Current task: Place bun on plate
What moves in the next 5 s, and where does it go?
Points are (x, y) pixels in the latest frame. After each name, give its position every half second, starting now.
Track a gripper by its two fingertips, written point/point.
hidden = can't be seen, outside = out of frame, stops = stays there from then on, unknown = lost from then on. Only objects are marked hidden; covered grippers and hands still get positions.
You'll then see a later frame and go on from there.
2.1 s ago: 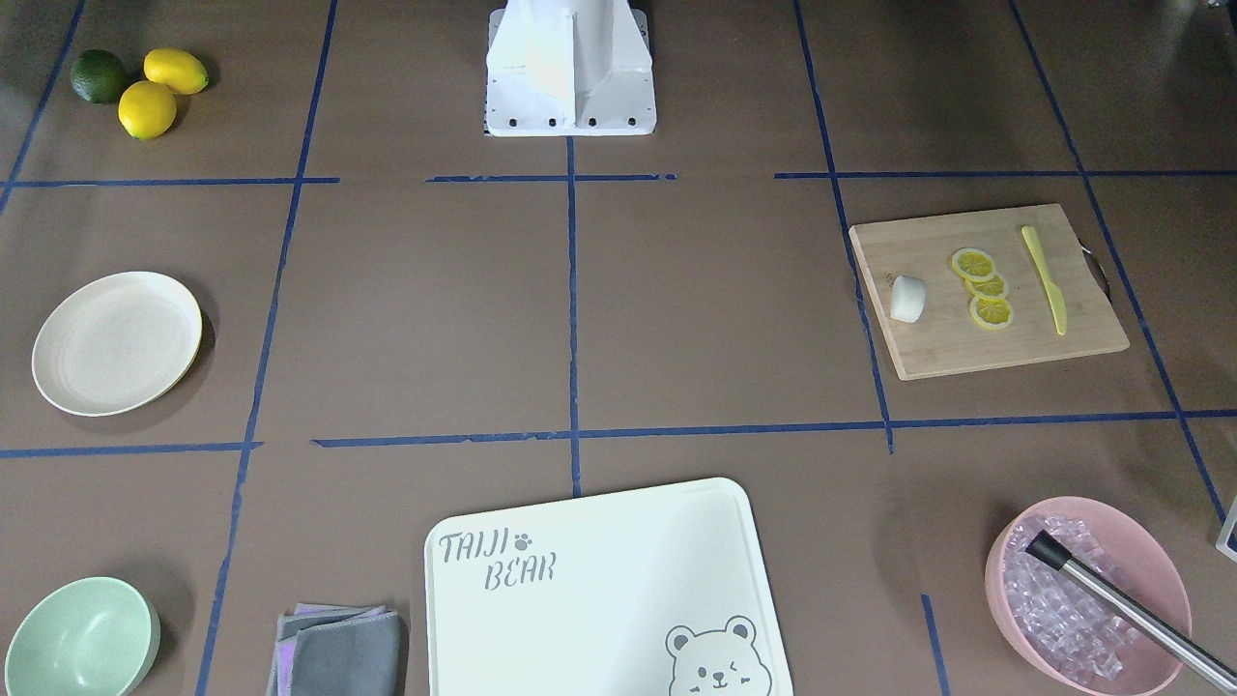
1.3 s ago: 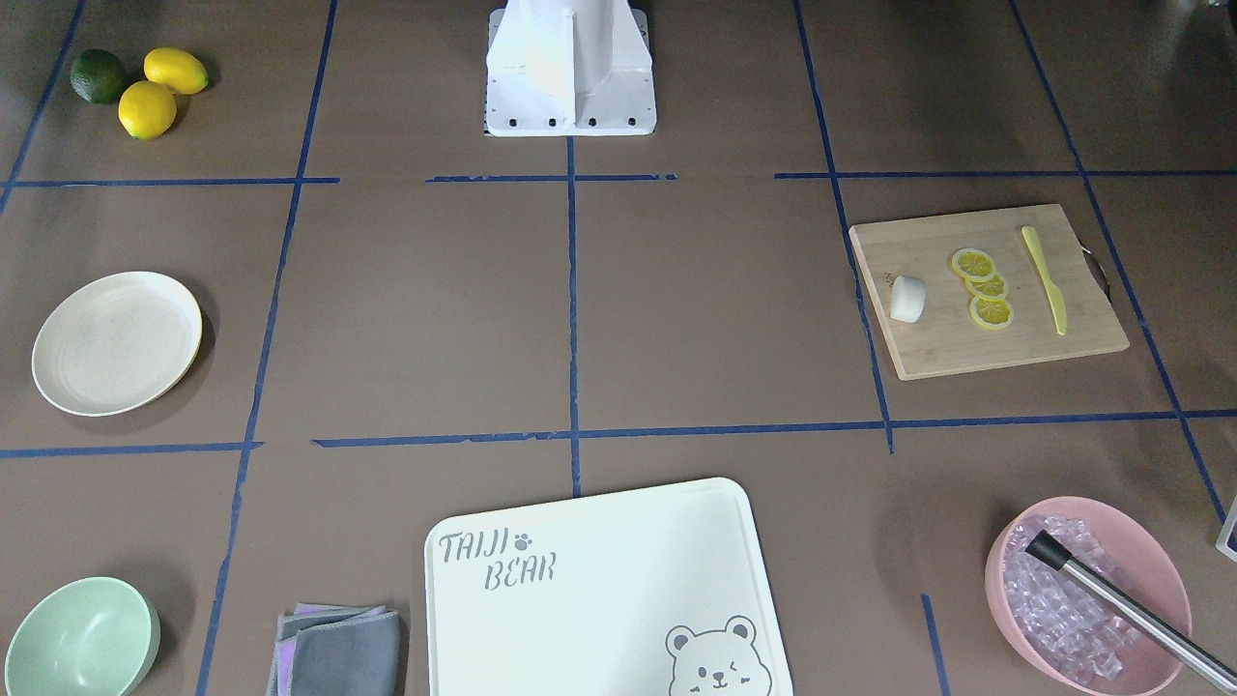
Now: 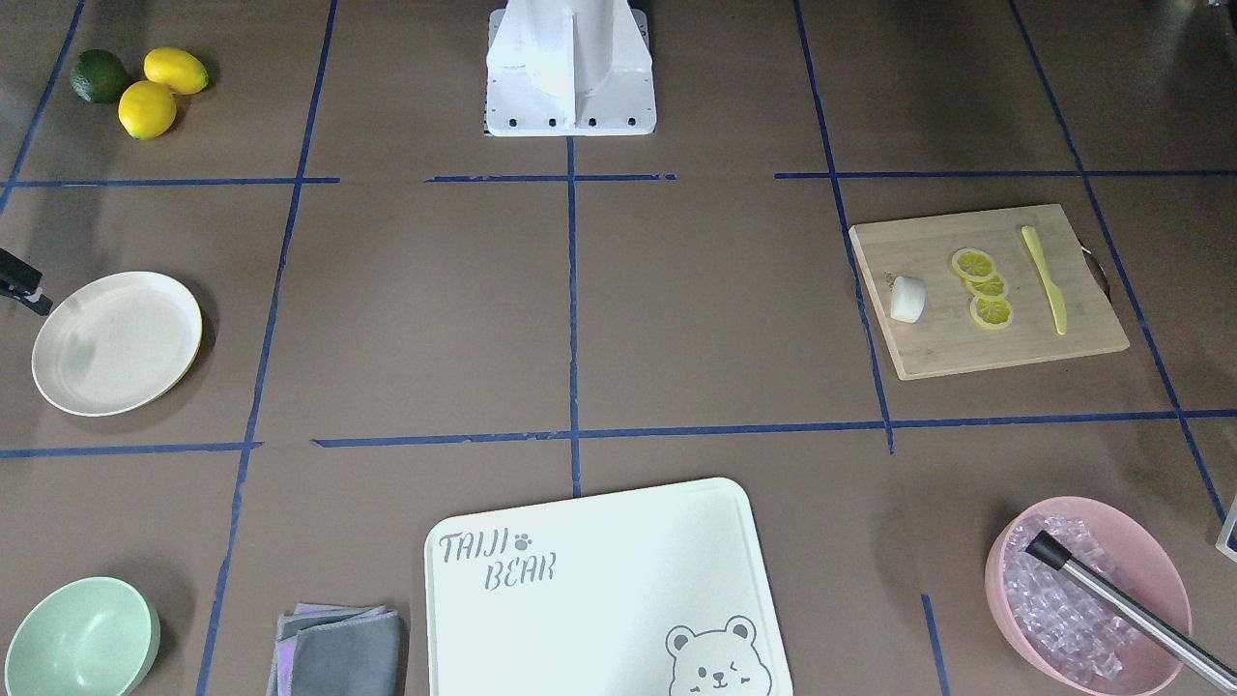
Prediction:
round white plate: (116, 342) (130, 334) (143, 326) (177, 318) (238, 311) (383, 316) (539, 320) (584, 322) stops
robot's right gripper: (45, 311)/outside (91, 326)/(26, 332) (95, 324)/(69, 327) (101, 317)/(96, 318) (175, 324)/(172, 325) (391, 331)/(388, 332) (507, 327)/(504, 328) (524, 321)/(510, 323) (504, 320)/(440, 324) (322, 315)/(246, 333) (39, 288)/outside

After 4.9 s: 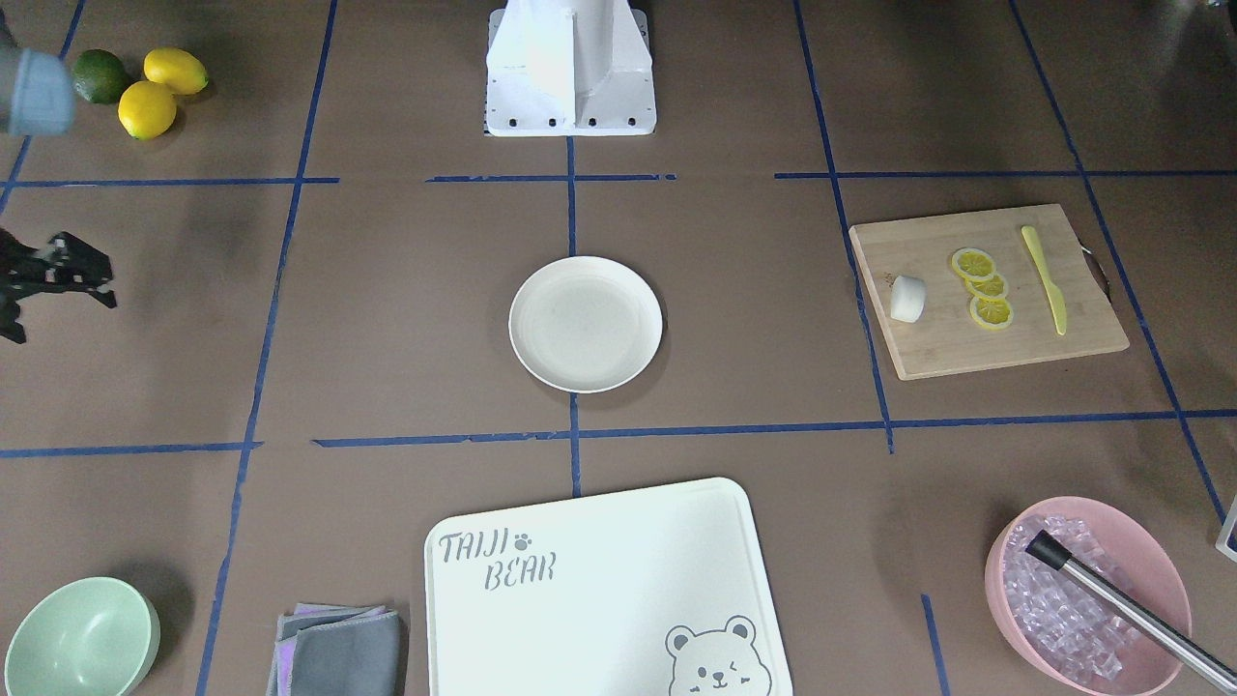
small white bun: (906, 298) (906, 298) (906, 298) (906, 298) (906, 298) (906, 298) (897, 300) (880, 303) (780, 304) (667, 305) (606, 310)
robot's left gripper: outside outside outside/(1169, 289) (1012, 309)/(945, 295) (936, 301)/(873, 285) (922, 299)/(873, 287) (909, 299)/(884, 293) (887, 300)/(878, 297) (790, 307)/(782, 306) (612, 302)/(604, 302) (569, 318)/(550, 319)
robot's right gripper: (121, 303)/(38, 335) outside outside stops

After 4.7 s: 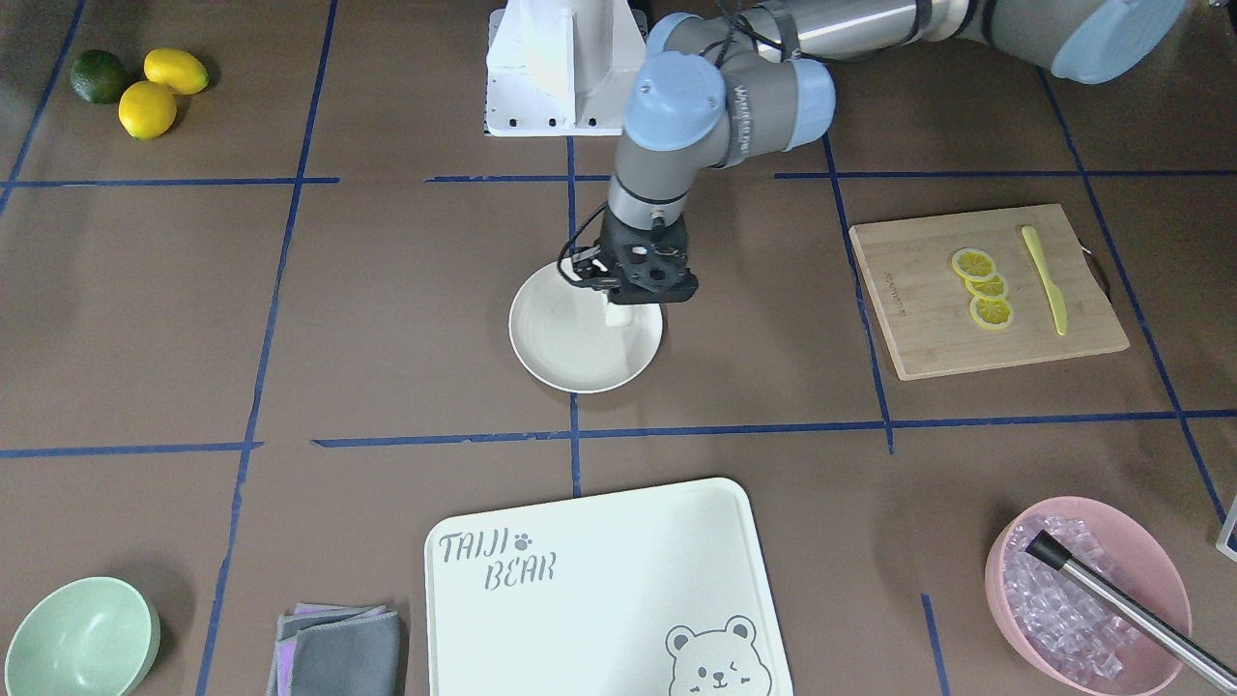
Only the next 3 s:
small white bun: (618, 305) (596, 313) (573, 321) (560, 325) stops
robot's left gripper: (576, 311)/(565, 312) (579, 319)/(544, 321) (620, 329)/(553, 329) (812, 326)/(743, 309) (1145, 316)/(1068, 286) outside outside

